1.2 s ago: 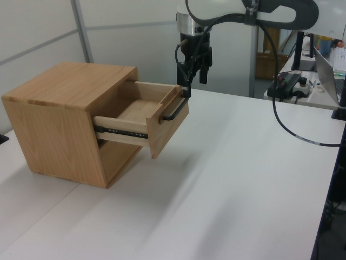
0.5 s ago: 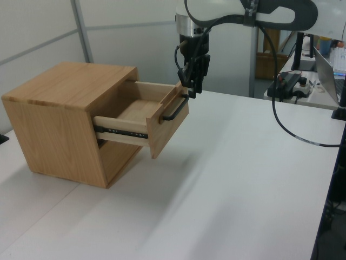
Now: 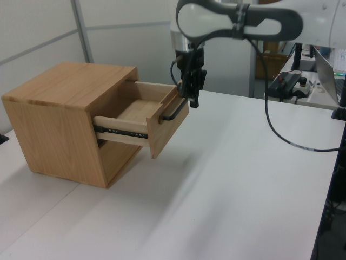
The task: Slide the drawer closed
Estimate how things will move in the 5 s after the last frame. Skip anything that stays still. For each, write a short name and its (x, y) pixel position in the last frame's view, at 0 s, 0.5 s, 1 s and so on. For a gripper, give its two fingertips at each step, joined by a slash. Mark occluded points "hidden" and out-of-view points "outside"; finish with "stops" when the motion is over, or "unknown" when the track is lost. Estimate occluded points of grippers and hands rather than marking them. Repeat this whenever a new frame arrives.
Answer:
wooden drawer with black handle: (143, 115) (140, 115) (125, 113) (99, 109) (92, 108) stops
gripper: (193, 107)/(193, 108) (182, 122)/(182, 122) (163, 118)/(163, 118) (128, 113)/(128, 114) (121, 111)/(121, 111) (141, 106)/(141, 106) (185, 102)/(185, 102) (199, 96)/(193, 101) (203, 89)/(189, 101) (202, 89)/(188, 102) (203, 91)/(187, 104)

